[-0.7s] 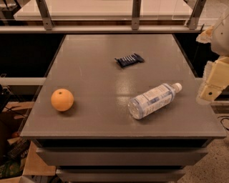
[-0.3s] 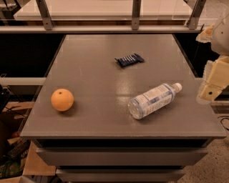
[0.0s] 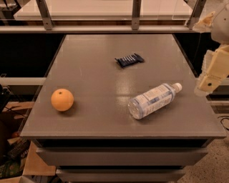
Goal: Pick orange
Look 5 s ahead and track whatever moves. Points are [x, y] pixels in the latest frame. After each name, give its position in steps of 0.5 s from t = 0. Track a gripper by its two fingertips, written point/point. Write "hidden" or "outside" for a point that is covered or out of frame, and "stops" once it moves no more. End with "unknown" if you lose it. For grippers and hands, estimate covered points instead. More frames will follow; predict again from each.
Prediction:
robot gripper: [200, 94]/[194, 28] [180, 78]/[167, 9] [177, 72]/[163, 1] [175, 74]/[160, 4] [155, 82]/[135, 21] [131, 90]/[109, 37] [106, 93]/[82, 46] [85, 97]/[56, 55] [74, 106]/[42, 67] [69, 111]/[39, 77] [68, 111]/[46, 83]

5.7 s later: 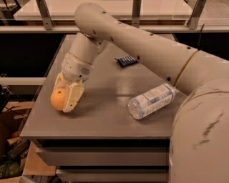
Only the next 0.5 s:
orange: [62, 99] [62, 92]
robot gripper: [67, 110]/[56, 91] [66, 103]/[55, 84]

